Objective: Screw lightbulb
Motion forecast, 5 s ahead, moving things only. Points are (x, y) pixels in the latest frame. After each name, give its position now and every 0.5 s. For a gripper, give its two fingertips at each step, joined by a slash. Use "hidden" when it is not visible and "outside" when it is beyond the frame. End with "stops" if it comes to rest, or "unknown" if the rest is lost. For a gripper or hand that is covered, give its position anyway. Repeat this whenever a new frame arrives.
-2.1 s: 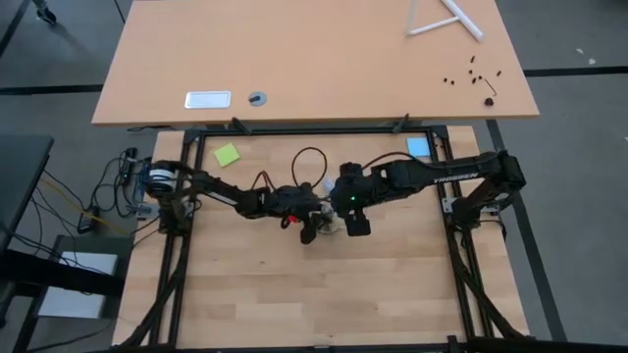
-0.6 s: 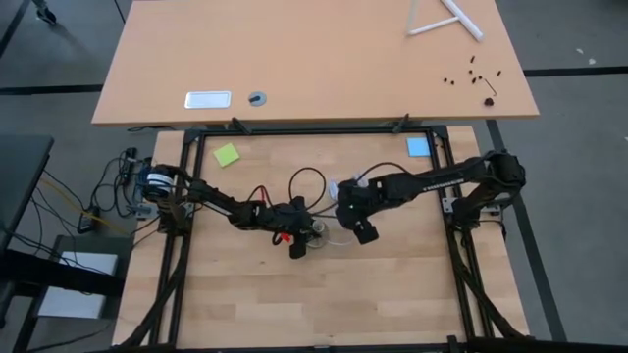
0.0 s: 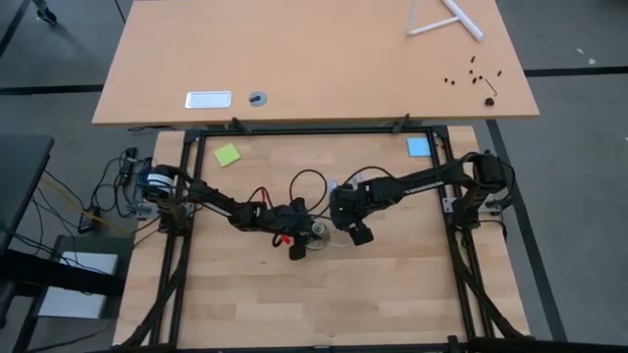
white light bulb: hidden hidden hidden (337, 184) (327, 183) (323, 193) (325, 194) stops
round lamp socket base: (317, 234) (318, 228) (320, 222) (323, 214) (331, 205) (328, 207) (327, 210) (327, 211) stops
coiled white power cord: (348, 190) (349, 190) (350, 190) (353, 190) (360, 190) stops
robot's left gripper: (319, 228)/(320, 238) (319, 228)/(319, 238) (322, 223)/(322, 234) (324, 204)/(326, 215) (335, 193)/(337, 204) (330, 196)/(331, 208) (329, 200)/(330, 211) stops
robot's right gripper: (346, 231)/(339, 214) (345, 233)/(338, 217) (344, 223)/(339, 205) (337, 183)/(341, 162) (326, 194)/(328, 174) (324, 198)/(326, 179) stops

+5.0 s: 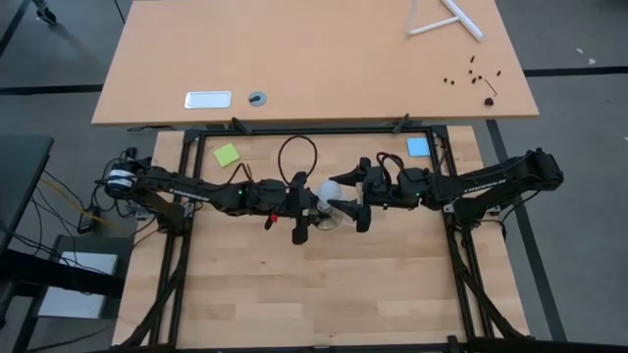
white light bulb: (329, 194) (330, 197) (329, 195) (324, 198) (323, 195) (325, 188) (324, 191) (326, 201) (328, 211) (331, 244) (336, 268)
round lamp socket base: (327, 215) (326, 214) (325, 213) (323, 213) (323, 212) (323, 208) (324, 209) (321, 213) (317, 216) (314, 219) (310, 218)
robot's left gripper: (329, 203)/(330, 215) (329, 203)/(330, 215) (327, 201)/(328, 213) (326, 201)/(327, 213) (326, 199)/(327, 210) (326, 196)/(328, 207) (326, 198)/(328, 209) (327, 203)/(328, 214) (325, 206)/(326, 217) (317, 213)/(318, 224) (315, 210)/(316, 220)
robot's right gripper: (327, 200)/(329, 179) (327, 203)/(328, 182) (324, 199)/(326, 179) (315, 204)/(318, 184) (315, 198)/(320, 180) (315, 195)/(324, 175) (317, 198)/(324, 174) (325, 202)/(329, 177) (327, 201)/(331, 176) (331, 202)/(335, 178) (342, 232)/(343, 212)

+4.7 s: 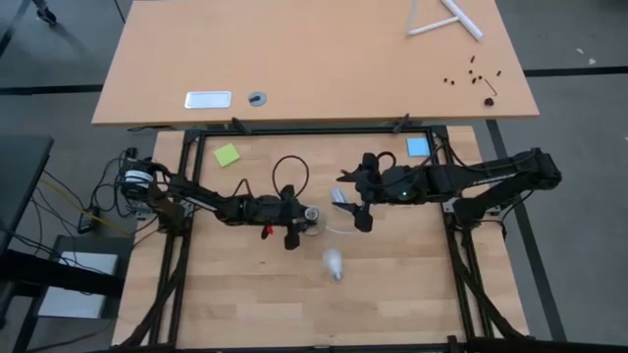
white light bulb: (333, 264) (339, 272) (333, 273) (324, 275) (317, 278) (315, 279) (316, 278) (317, 277) (313, 264) (310, 223) (305, 207)
robot's left gripper: (315, 213)/(317, 223) (313, 210)/(314, 220) (311, 216)/(313, 225) (321, 214)/(323, 225) (315, 214)/(318, 230) (305, 217)/(308, 235) (298, 229)/(298, 247) (294, 236)/(290, 255) (294, 231)/(289, 252) (288, 197)/(287, 215) (294, 192)/(292, 206)
robot's right gripper: (333, 203)/(337, 180) (345, 246)/(347, 228) (342, 258)/(347, 241) (340, 267)/(348, 252) (326, 285)/(334, 267) (315, 290)/(324, 272) (317, 292)/(326, 273) (318, 288)/(322, 272) (314, 272)/(317, 260) (312, 230)/(319, 219) (307, 216)/(313, 207)

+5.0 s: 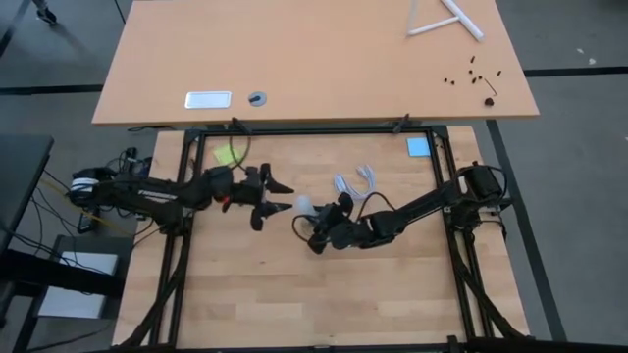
robot's left gripper: (294, 192)/(292, 206) (296, 183)/(296, 204) (297, 194)/(296, 215) (300, 200)/(297, 222) (300, 201)/(297, 221) (300, 198)/(298, 218) (295, 190)/(293, 209) (297, 191)/(295, 209) (305, 189)/(301, 208) (314, 197)/(308, 215) (313, 197)/(307, 214)
robot's right gripper: (307, 216)/(313, 207) (308, 212)/(314, 201) (306, 217)/(312, 206) (304, 219)/(310, 207) (304, 218)/(309, 207) (305, 215)/(312, 202) (325, 214)/(335, 198) (350, 203)/(350, 203) (351, 204)/(352, 204) (366, 190)/(367, 190) (366, 189)/(366, 189)

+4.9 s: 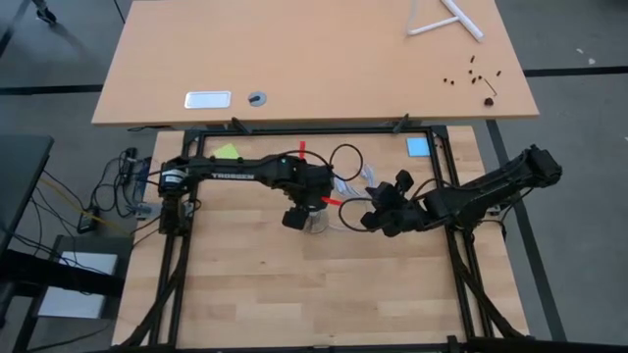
round lamp socket base: (315, 220) (316, 220) (318, 221) (318, 222) (316, 230) stops
robot's left gripper: (313, 196)/(307, 214) (313, 198)/(307, 216) (316, 198)/(308, 217) (316, 200)/(309, 219) (314, 208)/(307, 226) (312, 207)/(306, 226) (316, 206)/(310, 226) (316, 208)/(310, 227) (318, 205)/(311, 227) (321, 201)/(314, 225) (323, 198)/(318, 217)

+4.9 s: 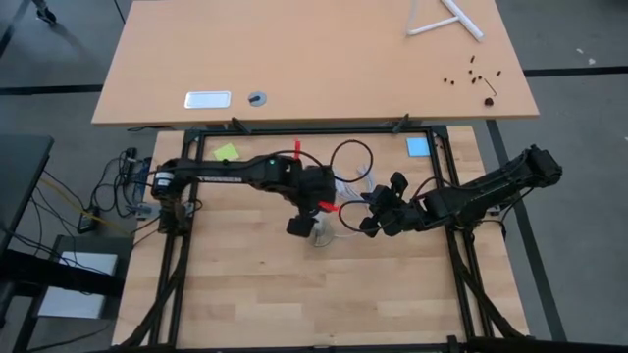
white light bulb: (317, 219) (316, 219) (315, 219) (315, 218) (314, 218) (316, 216) (316, 218) (316, 220) (316, 225) (317, 228) (317, 232)
robot's left gripper: (323, 199)/(317, 221) (318, 194)/(318, 199) (299, 218)/(299, 218) (289, 224)/(289, 224) (310, 231)/(310, 231) (309, 224)/(309, 224) (309, 223)/(309, 224) (309, 225)/(309, 225) (308, 231)/(308, 231) stops
robot's right gripper: (362, 195)/(362, 195) (356, 200)/(356, 199) (333, 201)/(333, 200) (323, 197)/(323, 197) (320, 199)/(320, 199) (318, 201)/(318, 201) (319, 205)/(319, 204) (319, 208)/(319, 207) (317, 212)/(317, 212) (319, 215)/(319, 215) (319, 220)/(319, 220)

